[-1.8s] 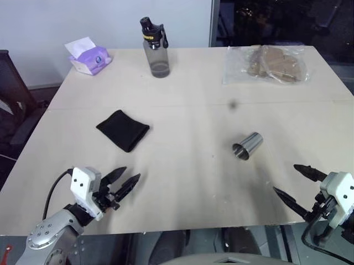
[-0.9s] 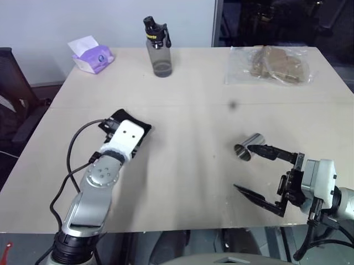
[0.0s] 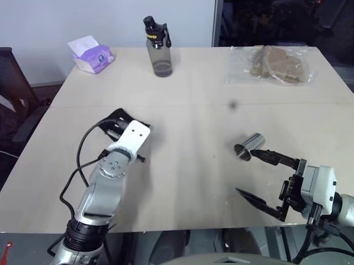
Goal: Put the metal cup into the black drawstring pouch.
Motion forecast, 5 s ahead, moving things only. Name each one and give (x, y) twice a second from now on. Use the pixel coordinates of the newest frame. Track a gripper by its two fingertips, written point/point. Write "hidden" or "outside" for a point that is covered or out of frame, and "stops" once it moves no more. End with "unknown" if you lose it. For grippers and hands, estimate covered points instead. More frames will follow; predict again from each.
black drawstring pouch: (124, 130) (138, 125) (144, 122) (149, 119) (165, 120) (174, 121) (184, 123) (182, 119) (181, 116) (182, 113) (185, 118)
metal cup: (249, 147) (249, 147) (249, 146) (250, 145) (224, 139) (208, 139) (193, 139) (189, 132) (187, 125) stops
left gripper: (132, 130)/(136, 132) (144, 122)/(147, 124) (152, 118)/(155, 121) (161, 114)/(163, 117) (180, 118)/(181, 121) (191, 121)/(191, 125) (202, 125)/(202, 128) (203, 121)/(203, 125) (203, 117)/(203, 120) (204, 113)/(204, 116) (205, 113)/(205, 116)
right gripper: (236, 188)/(250, 152) (243, 156)/(264, 135) (246, 152)/(259, 138) (249, 147)/(254, 142) (225, 138)/(231, 131) (211, 138)/(216, 132) (196, 138)/(201, 132) (192, 132)/(196, 127) (189, 127)/(193, 122) stops

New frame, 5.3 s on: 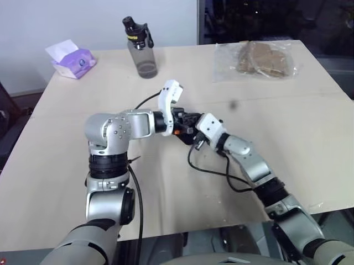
black drawstring pouch: (187, 125) (189, 121) (202, 123) (202, 115) (196, 112) (193, 110) (189, 114) (192, 115) (202, 121) (212, 120) (212, 120)
metal cup: (189, 126) (190, 124) (201, 124) (199, 117) (194, 114) (191, 114) (187, 117) (190, 118) (195, 124) hidden hidden
left gripper: (205, 115)/(205, 118) (206, 111)/(206, 114) (207, 112)/(207, 115) (196, 103)/(196, 107) (191, 100)/(191, 103) (186, 100)/(186, 103) (183, 104)/(183, 108) (187, 103)/(187, 107) (207, 98)/(214, 106) (243, 90)/(249, 100) (247, 97)/(250, 102)
right gripper: (188, 126)/(191, 122) (188, 122)/(192, 118) (200, 126)/(207, 118) (194, 130)/(216, 112) (209, 128)/(230, 116) (204, 116)/(213, 112) (219, 113)/(222, 111) (233, 108)/(236, 105) (249, 80)/(252, 77) (254, 63)/(257, 60) (257, 63)/(261, 60)

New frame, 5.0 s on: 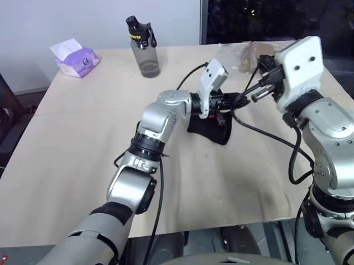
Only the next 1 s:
left gripper: (247, 97)/(250, 102) (227, 112)/(232, 119) (224, 103)/(240, 122)
right gripper: (257, 63)/(261, 60) (320, 86)/(325, 82) (274, 139)/(295, 134)

